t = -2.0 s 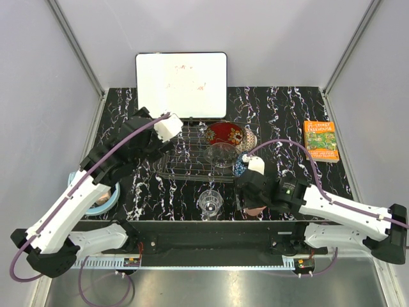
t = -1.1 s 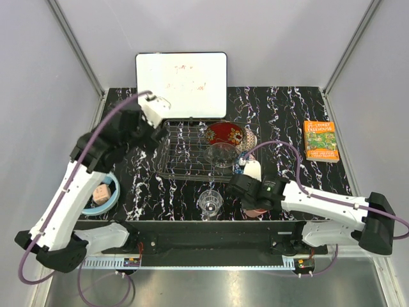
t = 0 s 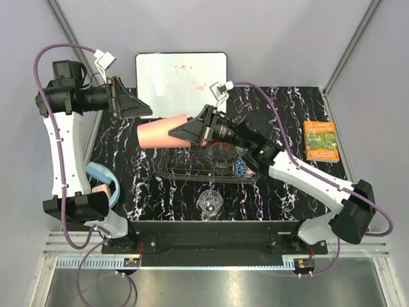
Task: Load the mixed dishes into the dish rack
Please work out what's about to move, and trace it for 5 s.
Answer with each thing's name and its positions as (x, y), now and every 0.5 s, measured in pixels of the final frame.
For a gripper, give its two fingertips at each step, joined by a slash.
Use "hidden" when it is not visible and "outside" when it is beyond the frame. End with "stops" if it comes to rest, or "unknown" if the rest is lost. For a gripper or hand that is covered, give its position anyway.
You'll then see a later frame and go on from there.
pink plastic cup: (164, 132) (157, 126) (160, 118) (161, 116) (162, 113) (162, 119) (158, 122) (175, 98) (181, 86) (186, 80) (187, 85)
robot's left gripper: (150, 107)/(152, 110) (152, 115)/(153, 115) (154, 114)/(152, 115) (155, 116)/(153, 119) (154, 117)/(152, 119) (152, 118)/(150, 121) (150, 124)/(146, 120) (166, 98)/(163, 91) (179, 78)/(177, 76) (167, 71)/(166, 77) (183, 89)/(191, 93)
robot's right gripper: (170, 131)/(170, 131) (163, 123)/(163, 123) (168, 115)/(168, 115) (169, 113)/(169, 113) (169, 111)/(169, 111) (170, 118)/(169, 119) (198, 131)/(204, 130) (214, 123)/(221, 116) (197, 112)/(209, 107) (187, 110)/(200, 105) (186, 110)/(200, 106)

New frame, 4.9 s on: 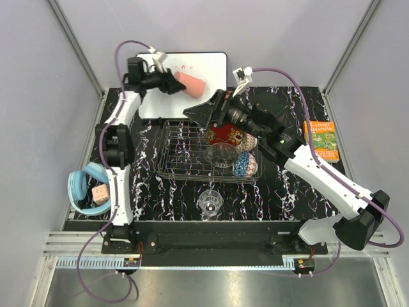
pink plastic cup: (190, 84) (177, 89) (181, 120) (183, 132) (184, 143) stops
robot's left gripper: (178, 82)/(184, 86) (164, 84)/(176, 92) (170, 112)/(181, 123) (172, 131)/(182, 141) (175, 137)/(185, 147) (173, 137)/(187, 151) (165, 130)/(180, 145) (174, 172)/(184, 192) (196, 187)/(203, 207) (200, 191)/(206, 206) (204, 201)/(204, 201)
robot's right gripper: (185, 111)/(198, 107) (203, 119)/(216, 114) (217, 123)/(232, 120) (220, 129)/(237, 127) (220, 132)/(238, 130) (220, 136)/(237, 134) (213, 166)/(229, 161) (216, 190)/(233, 182) (232, 169)/(249, 163) (232, 171)/(248, 166) (232, 172)/(248, 167)

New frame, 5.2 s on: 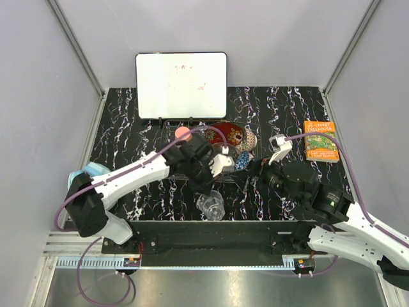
clear faceted drinking glass: (211, 205) (204, 140) (201, 131) (199, 138) (199, 143) (193, 143) (187, 143) (179, 147) (182, 156) (185, 162) (186, 164)
robot's left gripper: (209, 194)/(209, 194) (194, 132)/(194, 132) (194, 126)/(194, 126) (195, 135)/(195, 135) (194, 138)/(194, 138) (165, 121)/(181, 127) (128, 127)/(152, 133) (126, 136)/(150, 141) (118, 136)/(142, 139) stops
robot's right gripper: (229, 173)/(247, 168) (213, 156)/(227, 150) (210, 146)/(220, 139) (199, 140)/(205, 134) (200, 140)/(204, 136) (202, 127)/(212, 125) (181, 141)/(196, 136) (172, 145)/(187, 138) (178, 157)/(190, 149) (181, 165)/(193, 156) (178, 166)/(190, 157)

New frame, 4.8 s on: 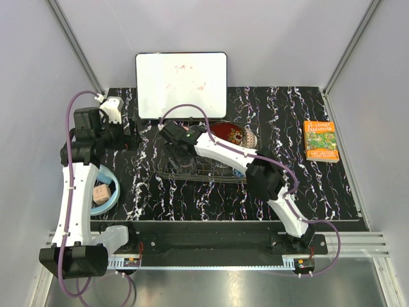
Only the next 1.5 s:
robot's right gripper: (179, 166)/(191, 157) (178, 170)/(195, 158) (175, 161)/(194, 148) (209, 159)/(232, 148)

